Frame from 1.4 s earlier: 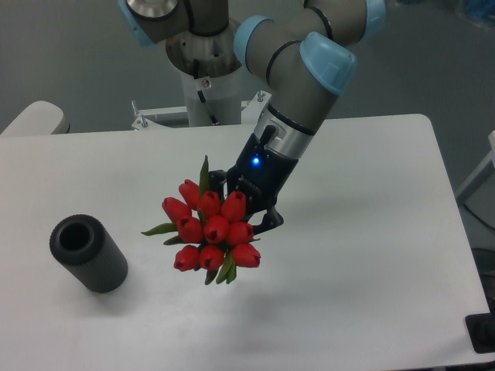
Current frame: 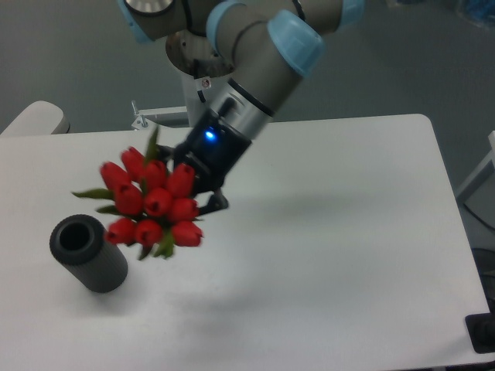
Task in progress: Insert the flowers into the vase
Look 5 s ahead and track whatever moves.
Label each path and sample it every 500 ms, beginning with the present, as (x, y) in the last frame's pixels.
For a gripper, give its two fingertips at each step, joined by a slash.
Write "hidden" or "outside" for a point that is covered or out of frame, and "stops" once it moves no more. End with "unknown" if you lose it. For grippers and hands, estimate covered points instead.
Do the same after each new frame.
red tulip bouquet: (150, 201) (78, 164) (44, 154) (22, 152) (17, 164) (36, 194) (43, 211) (38, 217) (36, 221) stops
gripper: (160, 235)/(150, 225) (102, 198)/(93, 188) (48, 187)/(41, 176) (24, 181)/(18, 170) (30, 198)/(24, 187) (54, 223)/(49, 212) (69, 234)/(64, 222) (84, 249)/(67, 215) (101, 252)/(79, 210) (152, 247)/(124, 209) (257, 255)/(216, 227)

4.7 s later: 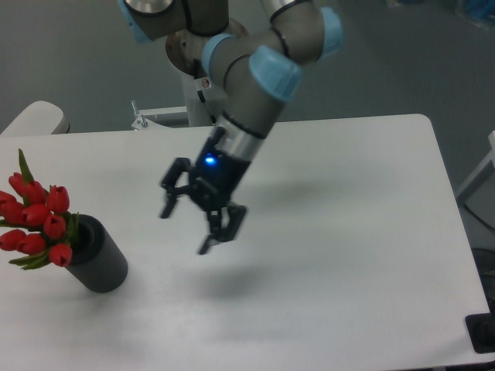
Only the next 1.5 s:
gripper: (198, 251)/(164, 218) (291, 258)/(247, 233) (334, 262)/(293, 237) (351, 260)/(316, 228)

